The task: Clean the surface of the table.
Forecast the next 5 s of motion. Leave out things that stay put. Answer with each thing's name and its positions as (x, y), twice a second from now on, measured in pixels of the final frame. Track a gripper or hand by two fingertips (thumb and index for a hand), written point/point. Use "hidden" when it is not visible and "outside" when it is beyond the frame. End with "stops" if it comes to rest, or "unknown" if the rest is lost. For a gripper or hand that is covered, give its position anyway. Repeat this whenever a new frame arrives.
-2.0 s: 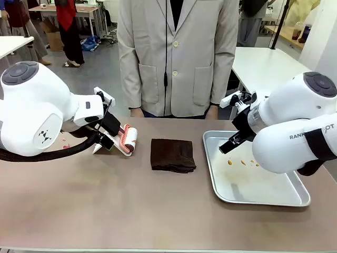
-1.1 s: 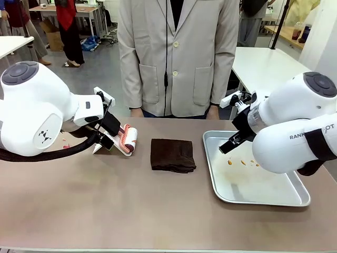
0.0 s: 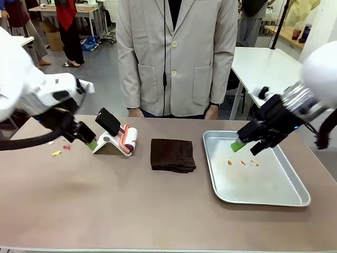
robot's left gripper: (95, 149)/(76, 141) (44, 114)/(32, 125) outside outside outside (14, 95)/(6, 115) (71, 101)/(57, 112) (86, 109)/(68, 116) (91, 112)/(73, 120) (94, 112)/(76, 120) (111, 114)/(95, 124)
robot's right gripper: (251, 153)/(233, 149) (292, 134)/(287, 113) outside outside outside (325, 126)/(315, 103) (253, 119)/(232, 108) (211, 135)/(188, 134) (205, 141)/(183, 141) (203, 142)/(181, 143) (197, 147)/(175, 147)

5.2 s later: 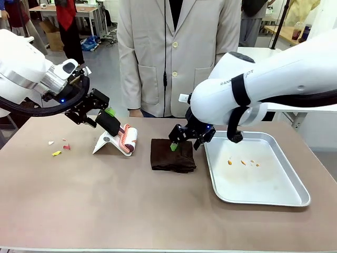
pink lint roller with black handle: (118, 131) (118, 131) (118, 131) (118, 131) (118, 131) (118, 131) (119, 131) (120, 129) (122, 121) (110, 106) (76, 99)
dark brown cloth: (172, 155) (172, 155) (172, 155) (172, 155) (172, 155) (172, 155) (171, 155) (170, 155) (168, 153) (173, 144) (202, 135)
hand on the left: (143, 119)/(138, 124) (143, 119)/(139, 124) (143, 119)/(139, 124) (142, 119)/(138, 124) (143, 119)/(138, 124) (144, 119)/(139, 124) (144, 119)/(139, 124) (145, 118)/(140, 123) (146, 117)/(142, 122) (147, 116)/(143, 122) (149, 115)/(145, 121)
robot's left gripper: (114, 116)/(97, 126) (118, 115)/(101, 125) (115, 116)/(98, 126) (115, 117)/(97, 127) (115, 116)/(98, 126) (116, 119)/(104, 126) (113, 121)/(109, 123) (113, 120)/(109, 123) (117, 111)/(113, 114) (103, 97)/(101, 102) (50, 86)/(50, 92)
robot's right gripper: (194, 149)/(172, 148) (195, 156)/(173, 154) (194, 159)/(172, 156) (193, 158)/(171, 155) (193, 158)/(170, 155) (183, 159)/(178, 158) (182, 158)/(177, 157) (181, 158)/(178, 157) (177, 154)/(174, 154) (175, 135)/(174, 134) (206, 125)/(205, 123)

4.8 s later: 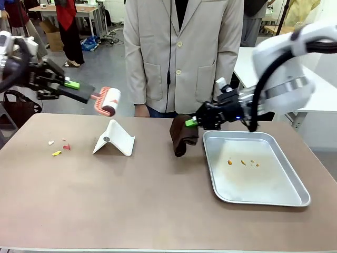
pink lint roller with black handle: (90, 96) (55, 103) (21, 109) (0, 112) (0, 113) (0, 113) (0, 113) (0, 113) (1, 122) (4, 133) (16, 144)
dark brown cloth: (183, 134) (231, 137) (278, 139) (307, 141) stops
hand on the left: (149, 115)/(145, 121) (149, 115)/(145, 121) (149, 115)/(145, 121) (149, 115)/(145, 121) (147, 115)/(144, 120) (146, 115)/(142, 120) (112, 92)/(105, 102) (97, 100)/(85, 110) (94, 102)/(81, 113) (95, 104)/(81, 115) (95, 105)/(81, 116)
robot's left gripper: (76, 87)/(75, 92) outside outside outside outside outside outside outside outside outside outside
robot's right gripper: (189, 127)/(188, 125) (245, 120)/(245, 118) (305, 125)/(306, 122) (314, 134)/(314, 132) stops

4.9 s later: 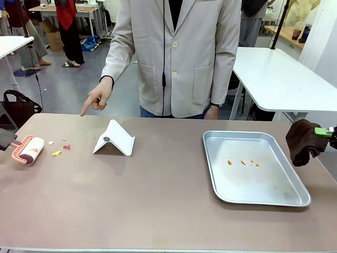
pink lint roller with black handle: (16, 144) (17, 143) (19, 141) (25, 141) (38, 140) (53, 140) (57, 139) (17, 115) hidden hidden hidden
yellow paper scrap: (56, 153) (56, 153) (56, 153) (56, 153) hidden (70, 144) (72, 144) (32, 117) hidden hidden hidden
hand on the left: (95, 105)/(82, 116) (94, 106)/(81, 117) (90, 107)/(78, 119) (88, 108)/(76, 120) (110, 103)/(107, 113) (127, 117)/(123, 123) outside (128, 120)/(124, 125) (132, 119)/(128, 125) (137, 118)/(134, 123) (141, 117)/(138, 123)
hand on the right: (204, 119)/(209, 124) (203, 119)/(207, 124) (201, 118)/(205, 124) (200, 118)/(203, 123) (197, 118)/(201, 123) (196, 118)/(200, 123) (199, 120)/(202, 126) (198, 117)/(201, 123) (199, 116)/(203, 122) (201, 116)/(205, 122) (203, 117)/(207, 122)
robot's left gripper: outside outside outside (10, 132)/(7, 136) (21, 133)/(19, 136) (42, 134)/(39, 138) (46, 135)/(44, 139) (2, 110)/(3, 116) outside outside outside

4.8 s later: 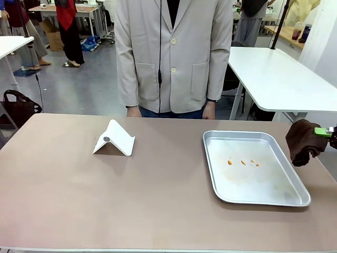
dark brown cloth: (306, 142) (306, 142) (300, 145) (286, 151) (273, 157) (264, 160) (255, 163) (242, 164) (228, 166) (241, 163) (248, 161)
robot's right gripper: (313, 134)/(314, 132) (313, 134)/(314, 132) (311, 137)/(311, 135) (287, 146)/(286, 146) (279, 150)/(278, 150) (262, 159)/(260, 159) (248, 163)/(247, 163) (228, 166)/(227, 166) (221, 168)/(221, 168) (234, 165)/(233, 165) (253, 161)/(252, 160)

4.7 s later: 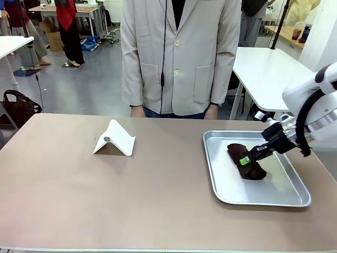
dark brown cloth: (246, 162) (249, 160) (253, 157) (250, 133) (282, 123) (302, 132) (307, 141) (308, 141) (308, 141) (305, 138) (272, 123)
robot's right gripper: (243, 163)/(242, 163) (256, 160)/(254, 159) (255, 159)/(253, 158) (257, 127)/(258, 126) (302, 107)/(305, 105) (319, 125)/(322, 123) (317, 128)/(320, 126) (317, 128)/(320, 126) (317, 128)/(320, 126) (315, 128)/(317, 126) (276, 108)/(278, 105)

